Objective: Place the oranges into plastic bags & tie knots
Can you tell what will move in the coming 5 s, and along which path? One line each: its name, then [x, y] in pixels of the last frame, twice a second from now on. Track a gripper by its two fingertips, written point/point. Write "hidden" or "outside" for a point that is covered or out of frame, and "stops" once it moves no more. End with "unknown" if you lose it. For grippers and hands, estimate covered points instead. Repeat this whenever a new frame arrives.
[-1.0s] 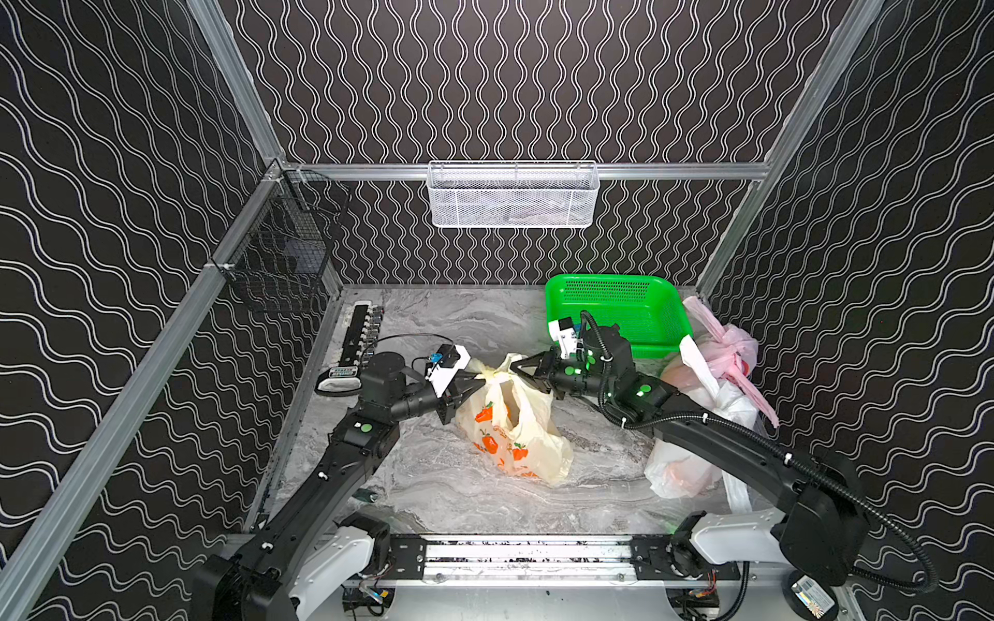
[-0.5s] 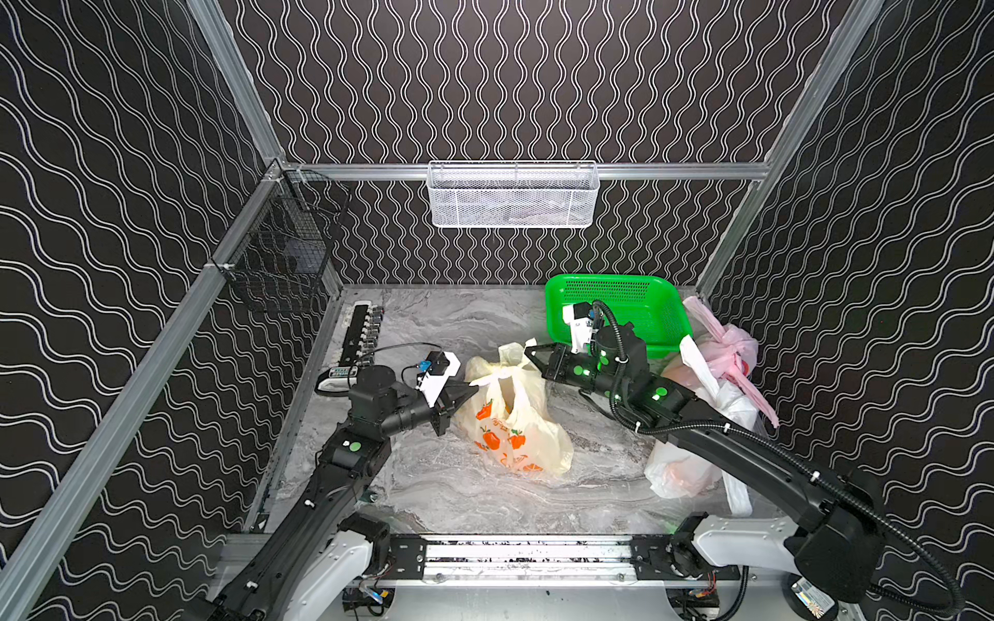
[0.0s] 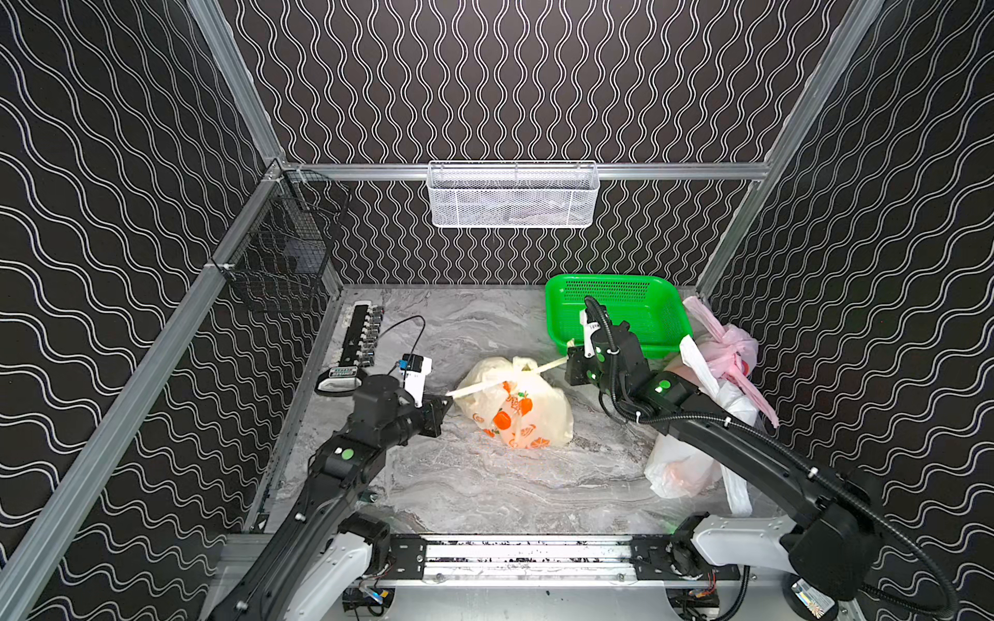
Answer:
yellow plastic bag with orange print: [516, 404] [517, 402] [517, 402] [518, 403] [529, 413] [516, 419] [495, 425] [475, 430] stops
white plastic bag: [699, 436] [699, 436] [699, 436] [699, 436] [699, 436] [699, 436] [699, 436] [699, 436] [695, 438] [690, 439] [638, 438]
robot's left gripper: [449, 397]/[449, 397] [417, 399]/[438, 395] [409, 380]/[447, 375] [414, 371]/[449, 365] [411, 378]/[446, 371] [398, 373]/[435, 364] [386, 386]/[425, 376] [424, 355]/[464, 356] [557, 377]/[593, 399] [581, 390]/[616, 417] [532, 371]/[570, 387]
robot's right gripper: [571, 350]/[572, 350] [593, 352]/[614, 352] [547, 364]/[579, 343] [508, 388]/[530, 363] [535, 395]/[541, 392] [501, 382]/[502, 383] [467, 393]/[482, 404] [531, 357]/[567, 364] [705, 359]/[751, 387] [706, 401]/[735, 422] [669, 381]/[670, 382]

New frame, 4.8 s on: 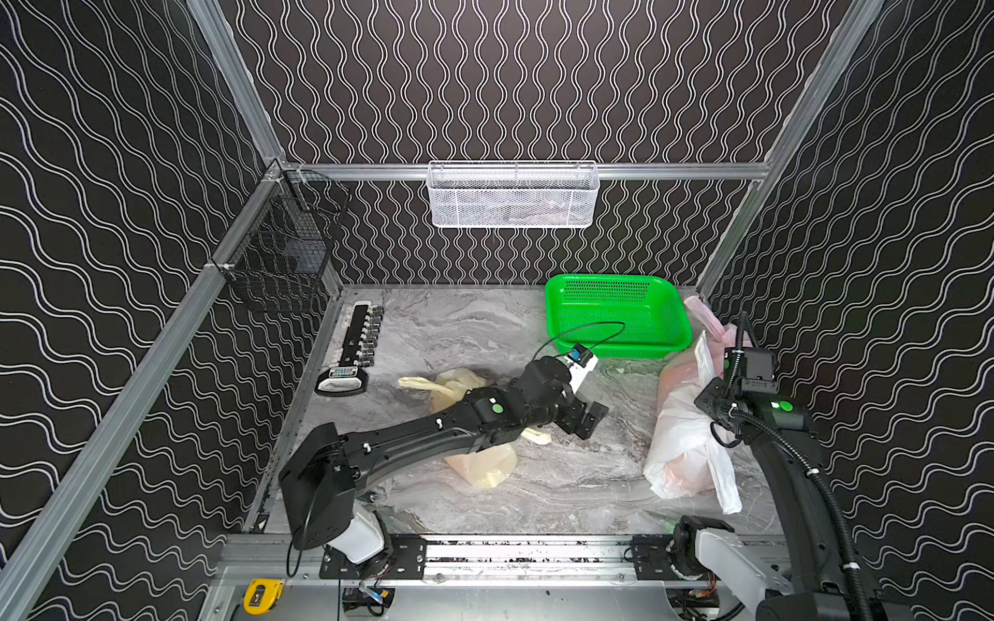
white plastic bag: [686, 438] [582, 439] [535, 439] stops
pink plastic bag: [697, 365] [712, 363] [711, 365] [688, 378] [690, 376] [689, 378] [681, 396] [626, 409] [595, 417] stops
robot's left gripper: [572, 385]/[608, 410] [489, 370]/[526, 379] [449, 373]/[489, 379] [533, 352]/[568, 373] [580, 362]/[612, 386] [575, 364]/[608, 387] [534, 347]/[566, 363] [518, 350]/[549, 362] [453, 355]/[492, 365] [349, 372]/[388, 357] [357, 394]/[396, 387]
robot's right gripper: [717, 404]/[722, 408] [607, 395]/[608, 395] [527, 379]/[560, 383] [692, 332]/[735, 360] [719, 333]/[751, 364] [714, 342]/[732, 360] [724, 371]/[724, 372] [647, 382]/[648, 382] [592, 361]/[632, 365] [663, 363]/[703, 382] [644, 379]/[683, 388]

